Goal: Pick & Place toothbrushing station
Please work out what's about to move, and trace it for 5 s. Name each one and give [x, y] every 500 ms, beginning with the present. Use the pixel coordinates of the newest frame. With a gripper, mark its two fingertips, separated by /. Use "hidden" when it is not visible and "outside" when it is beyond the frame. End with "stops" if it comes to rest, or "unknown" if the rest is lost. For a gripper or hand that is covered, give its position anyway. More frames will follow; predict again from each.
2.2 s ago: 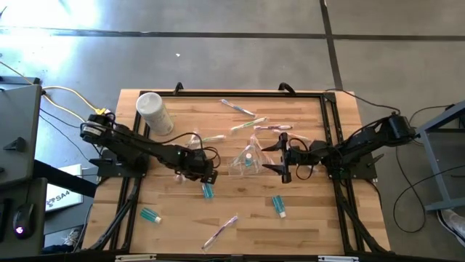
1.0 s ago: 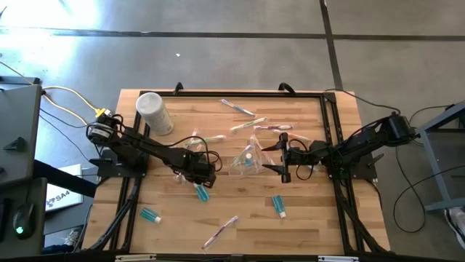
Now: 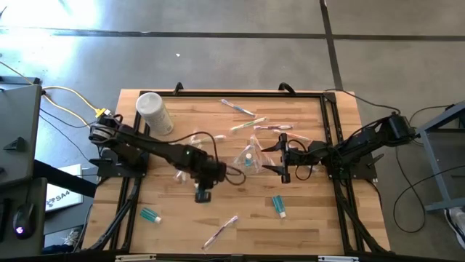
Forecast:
teal toothpaste tube: [201, 192] [201, 192] [201, 192] hidden hidden hidden hidden hidden [244, 184] [268, 186] [272, 182]
robot's left gripper: [213, 185]/[213, 186] [217, 183]/[217, 185] [219, 181]/[219, 190] [207, 187]/[203, 197] [205, 187]/[200, 196] [203, 189]/[197, 197] [203, 189]/[200, 192] [210, 179]/[209, 181] [248, 178]/[248, 181] [274, 185]/[274, 188] [274, 181]/[274, 184]
robot's right gripper: [262, 166]/[261, 152] [262, 167]/[261, 153] [262, 167]/[261, 154] [262, 167]/[261, 154] [262, 167]/[261, 154] [262, 167]/[261, 154] [262, 167]/[261, 154] [262, 167]/[261, 154] [264, 173]/[262, 159] [272, 181]/[269, 166] [267, 179]/[266, 163]

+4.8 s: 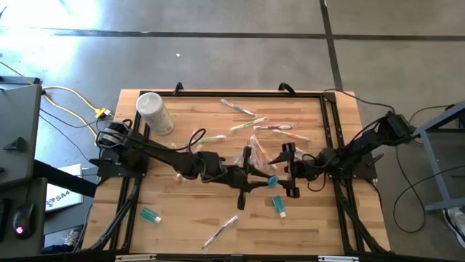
teal toothpaste tube: [272, 181] [272, 182] [272, 181] [272, 180] [270, 182] [267, 183] [264, 181] [257, 166] [251, 156] [251, 162] [250, 162]
robot's left gripper: [275, 180]/[274, 183] [274, 181]/[274, 184] [274, 179]/[274, 182] [275, 178]/[274, 182] [274, 179]/[274, 182] [274, 178]/[273, 186] [269, 176]/[267, 192] [221, 146]/[225, 161] [206, 156]/[209, 170] [210, 160]/[213, 174] [211, 161]/[214, 175]
robot's right gripper: [270, 181]/[268, 165] [268, 184]/[267, 168] [270, 189]/[269, 173] [267, 190]/[266, 174] [266, 184]/[266, 178] [266, 183]/[266, 177] [260, 177]/[261, 172] [262, 164]/[262, 160] [258, 148]/[257, 146] [261, 153]/[259, 152] [258, 154]/[254, 154]

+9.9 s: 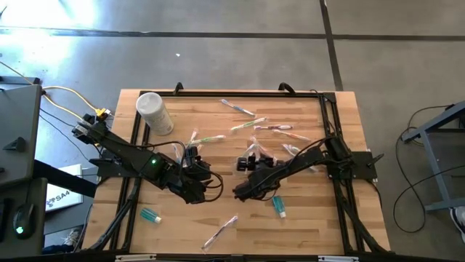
wrapped green toothbrush: [302, 153] [302, 153] [302, 153] [302, 153] [302, 153] [307, 155] [308, 156] [309, 156] [308, 160] [301, 164] [284, 172]
robot's left gripper: [211, 165]/[213, 179] [211, 165]/[213, 179] [211, 165]/[213, 179] [210, 165]/[212, 179] [209, 165]/[211, 179] [213, 168]/[214, 182] [215, 171]/[216, 184] [216, 174]/[216, 187] [222, 177]/[220, 190] [234, 184]/[230, 196] [245, 164]/[243, 177]
robot's right gripper: [261, 153]/[255, 152] [258, 153]/[253, 152] [265, 145]/[262, 142] [291, 162]/[294, 155] [306, 153]/[310, 148] [303, 152]/[307, 148] [300, 152]/[304, 148] [299, 153]/[301, 151] [306, 149]/[306, 149] [287, 157]/[287, 157] [272, 175]/[272, 175]

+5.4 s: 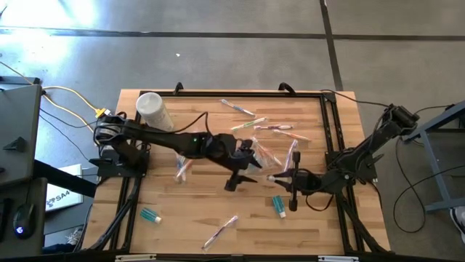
wrapped green toothbrush: [270, 178] [263, 174] [259, 172] [259, 169] [251, 159] [240, 147] [236, 141] [239, 146] [241, 149] stops
robot's left gripper: [262, 169]/[258, 183] [268, 170]/[263, 184] [267, 166]/[265, 178] [265, 171]/[264, 173] [252, 169]/[252, 171] [245, 151]/[244, 153] [240, 148]/[240, 149] [243, 151]/[243, 152] [242, 151]/[242, 153] stops
robot's right gripper: [267, 178]/[267, 177] [262, 174]/[262, 174] [259, 175]/[259, 175] [260, 175]/[260, 171] [266, 178]/[270, 164] [271, 182]/[274, 169] [269, 179]/[273, 165] stops

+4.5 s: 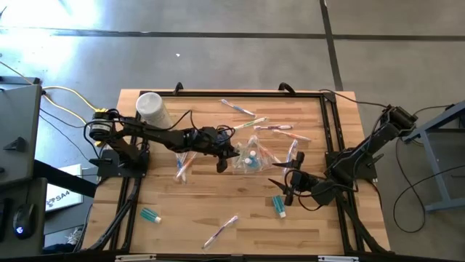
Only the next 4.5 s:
robot's left gripper: [239, 152]/[239, 154] [238, 151]/[239, 154] [237, 147]/[239, 158] [223, 167]/[221, 179] [183, 195]/[184, 207] [169, 205]/[169, 218] [158, 208]/[156, 221] [160, 211]/[157, 224] [159, 210]/[157, 223] [162, 213]/[161, 217]
robot's right gripper: [268, 178]/[272, 165] [269, 178]/[272, 165] [271, 193]/[271, 179] [272, 194]/[272, 180] [269, 188]/[269, 175] [263, 184]/[262, 171] stops

